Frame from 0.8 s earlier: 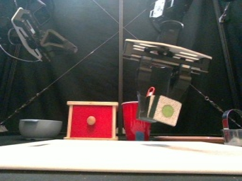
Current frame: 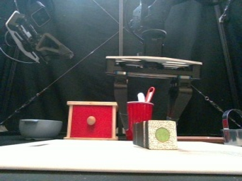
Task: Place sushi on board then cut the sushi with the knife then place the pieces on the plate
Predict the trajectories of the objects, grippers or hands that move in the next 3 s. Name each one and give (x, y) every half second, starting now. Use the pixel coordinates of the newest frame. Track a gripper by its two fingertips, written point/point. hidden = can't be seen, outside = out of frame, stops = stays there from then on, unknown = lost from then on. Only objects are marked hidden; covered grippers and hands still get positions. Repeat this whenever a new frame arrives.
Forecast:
left gripper: (73, 56)/(71, 58) (72, 59)/(70, 61) (72, 62)/(70, 64) (73, 63)/(71, 65) (72, 66)/(70, 68) (71, 68)/(68, 70) (70, 70)/(67, 72)
right gripper: (127, 131)/(169, 131) (135, 91)/(163, 95) (143, 68)/(159, 75) (148, 76)/(158, 84) (146, 93)/(154, 97) (145, 97)/(153, 102) (145, 97)/(151, 102)

